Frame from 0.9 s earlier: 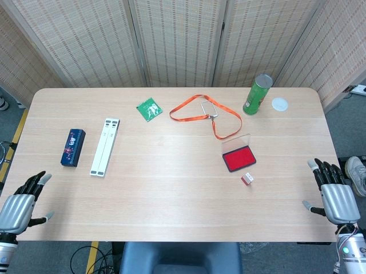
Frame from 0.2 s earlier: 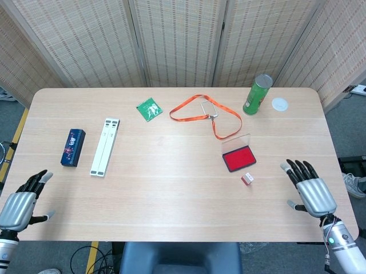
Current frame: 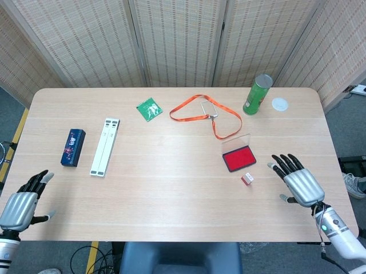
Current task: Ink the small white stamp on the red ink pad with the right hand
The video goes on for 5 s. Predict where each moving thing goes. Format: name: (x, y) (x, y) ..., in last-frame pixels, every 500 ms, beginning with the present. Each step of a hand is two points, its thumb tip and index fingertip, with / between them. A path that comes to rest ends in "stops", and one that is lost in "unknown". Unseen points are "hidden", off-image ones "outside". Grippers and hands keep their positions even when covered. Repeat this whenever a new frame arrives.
small white stamp with red base: (247, 179) (247, 179) (247, 179) (247, 179) (247, 179) (247, 179) (248, 179) (247, 177) (248, 171) (250, 164) (249, 160)
right robot hand: (280, 196)/(268, 164) (270, 190)/(253, 165) (257, 186)/(243, 164) (255, 187)/(242, 165) (252, 186)/(240, 166) (253, 185)/(240, 167) (251, 184)/(242, 168) (251, 181)/(243, 168) (251, 175)/(244, 163) (253, 169)/(247, 156) (251, 165)/(245, 152)

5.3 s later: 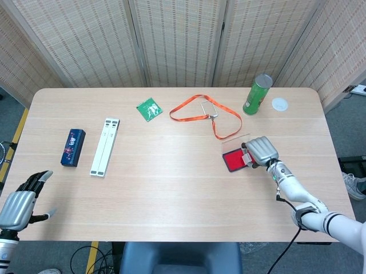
small white stamp with red base: (247, 159) (243, 158) (243, 159) (242, 162) (242, 170) (243, 180) (243, 182) (244, 183) stops
right robot hand: (249, 164)/(244, 151) (246, 163)/(240, 150) (244, 164)/(239, 151) (244, 167)/(238, 154) (245, 175)/(237, 163) (246, 185)/(238, 173) (246, 187)/(237, 174) (249, 188)/(237, 170) (255, 190)/(237, 162) (269, 191)/(253, 157) (296, 182)/(291, 146)

